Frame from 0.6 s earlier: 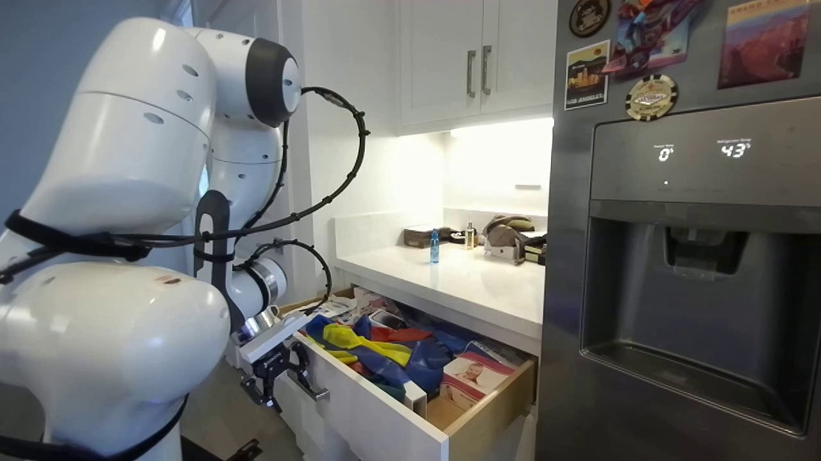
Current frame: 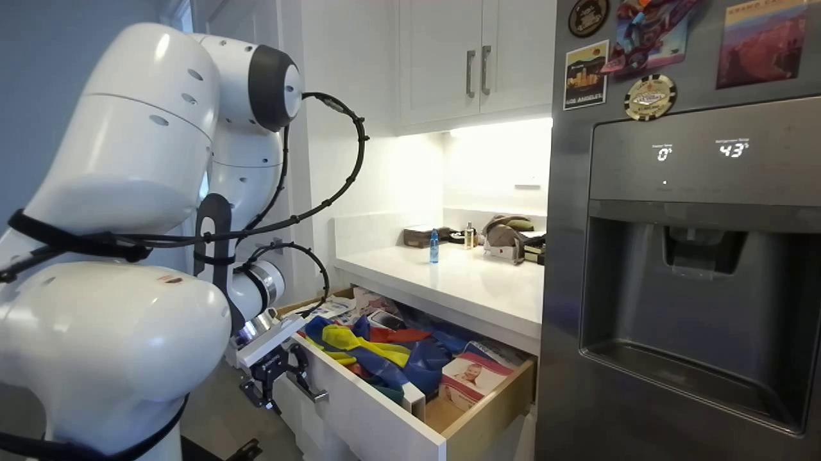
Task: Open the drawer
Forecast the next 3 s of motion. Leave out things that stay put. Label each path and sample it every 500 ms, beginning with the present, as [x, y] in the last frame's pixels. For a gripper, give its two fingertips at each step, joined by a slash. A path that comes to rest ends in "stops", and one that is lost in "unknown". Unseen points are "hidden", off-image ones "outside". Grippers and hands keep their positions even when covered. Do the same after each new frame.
white drawer: [394, 380] [392, 381] [393, 381] [405, 377] stops
gripper: [304, 389]/[279, 412] [303, 389]/[278, 412] [302, 386]/[277, 410] [311, 343]/[292, 367] [317, 319]/[300, 343] [316, 312]/[295, 335] [317, 311]/[292, 329]

